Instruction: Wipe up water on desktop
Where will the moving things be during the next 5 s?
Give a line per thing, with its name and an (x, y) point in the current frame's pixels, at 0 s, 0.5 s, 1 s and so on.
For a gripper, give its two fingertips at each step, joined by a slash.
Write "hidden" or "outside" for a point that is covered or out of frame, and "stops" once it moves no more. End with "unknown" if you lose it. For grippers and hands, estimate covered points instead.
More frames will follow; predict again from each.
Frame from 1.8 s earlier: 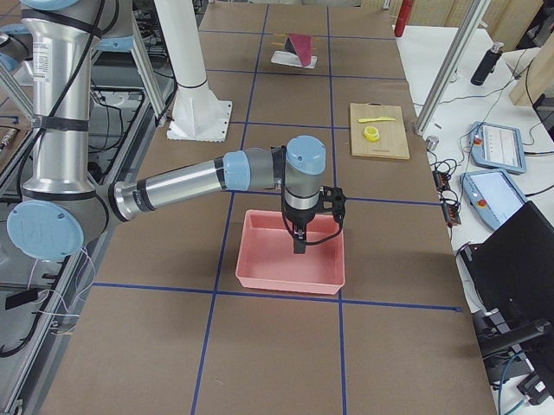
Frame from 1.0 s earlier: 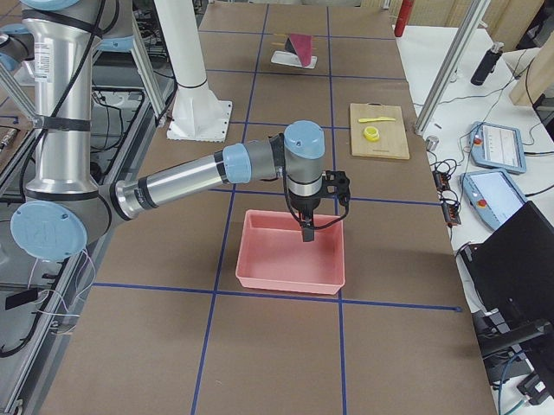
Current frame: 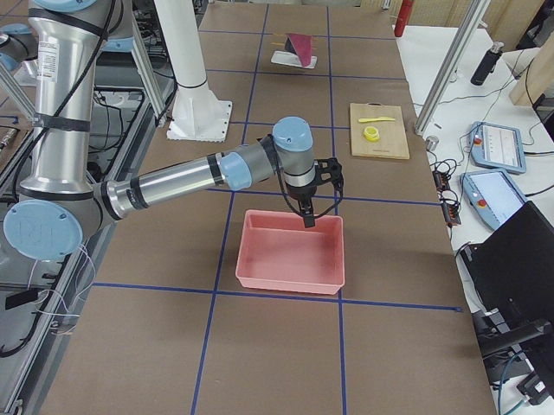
pink cloth: (301, 48) (301, 48) (301, 48) (301, 48) (302, 47) (311, 45) (322, 43) (317, 55) (311, 65) (306, 69) (305, 75)
robot's left gripper: outside (316, 19)/(311, 24) (308, 34)/(303, 38) (306, 39)/(304, 41) (305, 39)/(305, 40) (309, 35)/(308, 35) (322, 33)/(322, 33) (323, 40)/(324, 40) (311, 52)/(311, 52) (301, 59)/(301, 59) (300, 62)/(303, 60)
robot's right gripper: (304, 203)/(311, 228) (306, 190)/(309, 214) (306, 189)/(309, 213) (306, 190)/(309, 214) (307, 190)/(310, 214) (308, 181)/(314, 205) (314, 133)/(326, 153) (303, 92)/(313, 107) (295, 79)/(304, 91) (296, 79)/(304, 88) (301, 82)/(302, 82)

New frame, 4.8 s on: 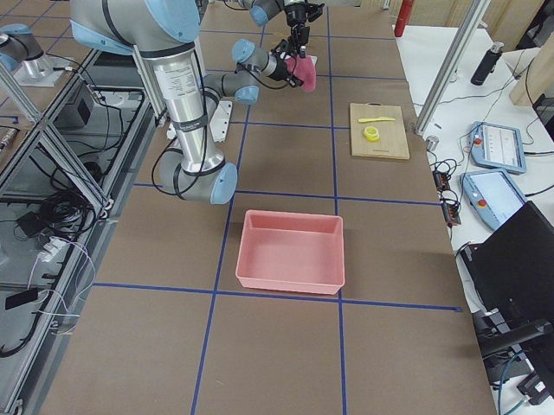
pink cloth: (303, 72) (307, 80) (308, 99) (305, 127) (304, 143) (305, 133) (304, 135) (300, 158) (299, 156) (303, 154) (307, 153)
robot's left gripper: (300, 61)/(301, 60) (306, 57)/(312, 52) (324, 34)/(325, 34) (327, 11)/(324, 15) outside/(316, 3) outside/(311, 3) stops
robot's right gripper: (300, 81)/(302, 84) (303, 83)/(304, 84) (311, 108)/(312, 109) (306, 141)/(306, 141) (294, 157)/(294, 158) (294, 150)/(294, 151) (297, 132)/(297, 133) (291, 159)/(291, 160) (290, 164)/(290, 165) (296, 131)/(296, 132) (300, 122)/(300, 123)

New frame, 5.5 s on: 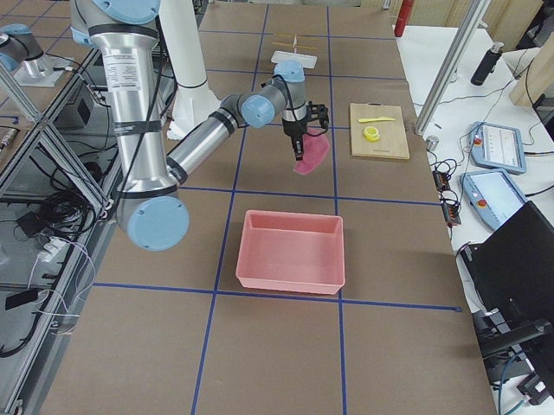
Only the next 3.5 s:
pink cloth: (312, 151) (299, 212) (290, 255) stops
robot's right gripper: (298, 161)/(299, 162) (283, 212)/(284, 215) (272, 243)/(274, 261) (258, 267)/(256, 297) (253, 266)/(248, 298) stops

